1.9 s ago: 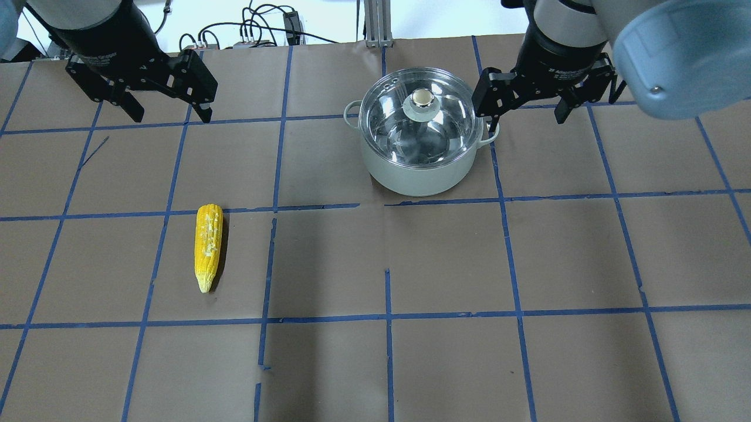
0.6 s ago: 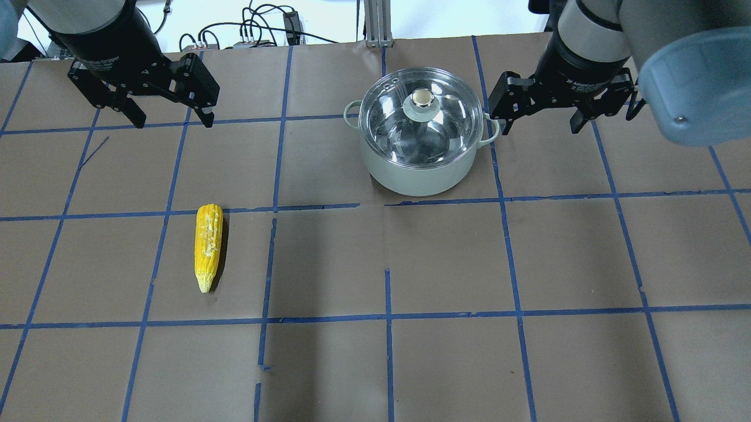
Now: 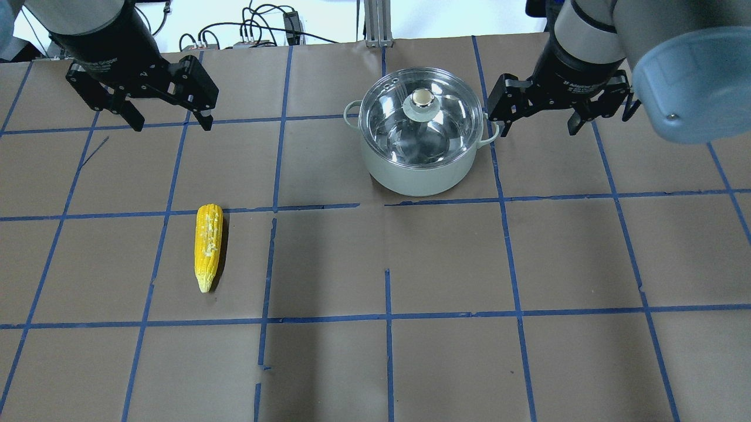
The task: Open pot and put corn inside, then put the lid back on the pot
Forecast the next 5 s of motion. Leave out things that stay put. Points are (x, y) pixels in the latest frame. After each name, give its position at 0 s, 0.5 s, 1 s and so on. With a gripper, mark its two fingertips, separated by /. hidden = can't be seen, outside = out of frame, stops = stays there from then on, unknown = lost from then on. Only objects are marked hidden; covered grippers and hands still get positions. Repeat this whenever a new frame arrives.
glass pot lid: (421, 115) (421, 115) (421, 115) (421, 115) (421, 115) (421, 115) (422, 115) (422, 114) (422, 114) (478, 84) (536, 52)
robot's left gripper: (144, 126)/(208, 125) (144, 127)/(208, 125) (144, 126)/(208, 125) (146, 127)/(208, 125) (147, 128)/(209, 127) (148, 130)/(210, 129) (148, 133)/(210, 131) (148, 133)/(210, 132) (147, 133)/(209, 131) (139, 133)/(203, 131) (129, 162)/(185, 157)
robot's right gripper: (497, 133)/(557, 132) (493, 134)/(552, 134) (450, 113)/(507, 110) (406, 104)/(456, 101) (398, 101)/(442, 97) (396, 99)/(438, 93) (396, 105)/(438, 98) (398, 108)/(436, 101) (405, 107)/(428, 102) (413, 75)/(438, 69) (498, 34)/(525, 26)

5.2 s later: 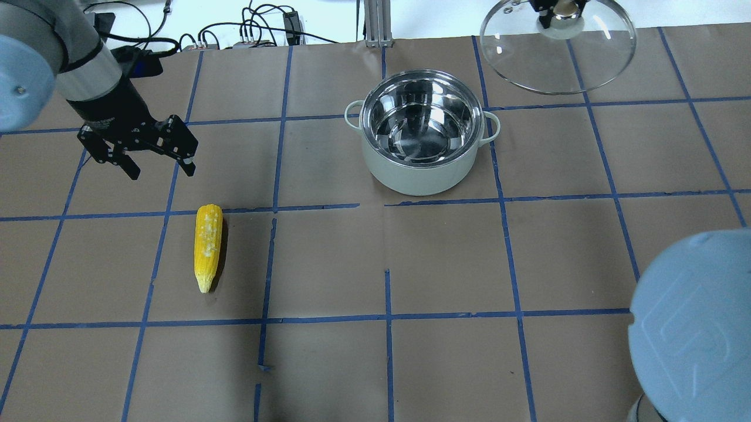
glass pot lid: (557, 41) (591, 56) (605, 64) (608, 66) (605, 67) (604, 68) (603, 68) (603, 68) (603, 68) (598, 65) (576, 57)
yellow corn cob: (208, 246) (208, 246) (208, 246) (207, 246) (206, 235) (228, 193) (282, 140) (361, 117) (399, 119) (409, 124) (410, 130)
robot's left gripper: (138, 174)/(190, 170) (170, 201)/(213, 199) (178, 227)/(218, 226) (187, 234)/(222, 232) (198, 223)/(214, 222) (216, 176)/(230, 175) (270, 120)/(284, 117) (347, 102)/(361, 98) (387, 100)/(399, 97) (383, 103)/(412, 96) (361, 91)/(403, 80)
robot's right gripper: (539, 30)/(566, 22) (583, 49)/(609, 46) (584, 56)/(608, 53) (588, 57)/(612, 55) (587, 58)/(611, 56) (586, 59)/(610, 57) (585, 59)/(608, 57) (584, 59)/(608, 57) (583, 59)/(607, 57) (582, 56)/(606, 54) (558, 46)/(583, 43)

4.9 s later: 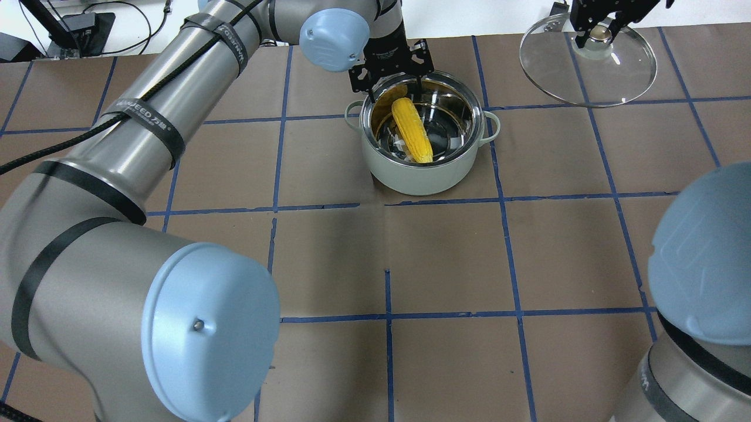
glass pot lid: (588, 57) (533, 58) (477, 81) (438, 99) (425, 110) (420, 112) stops
robot's left gripper: (368, 94)/(410, 83) (309, 82)/(355, 75) (239, 105)/(290, 104) (197, 112)/(254, 117) (178, 110)/(236, 112) (177, 110)/(234, 108) (165, 111)/(224, 109) stops
robot's right gripper: (567, 49)/(592, 46) (511, 47)/(537, 44) (445, 70)/(470, 67) (418, 89)/(443, 87) (408, 98)/(432, 97) (402, 103)/(426, 101) (401, 103)/(425, 102) (402, 102)/(426, 101) (399, 106)/(423, 105) (397, 108)/(421, 107) (392, 102)/(432, 100)

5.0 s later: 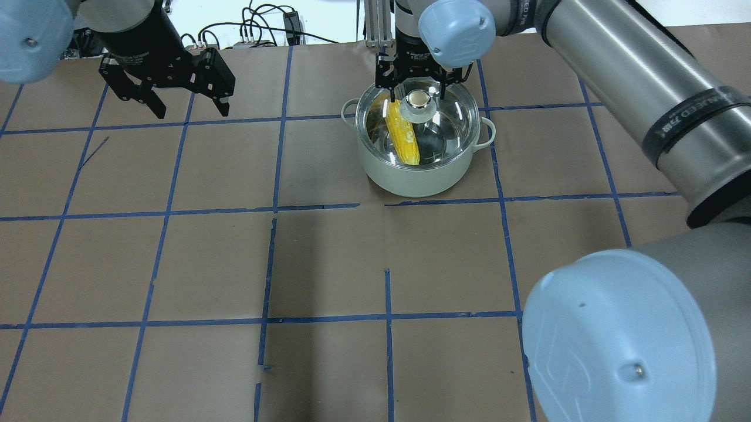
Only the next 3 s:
robot's right gripper: (392, 100)/(434, 99) (425, 78)/(473, 78) (482, 65)/(536, 67) (509, 107)/(568, 107) (513, 129)/(572, 123) (512, 129)/(570, 123) (506, 131)/(563, 124)

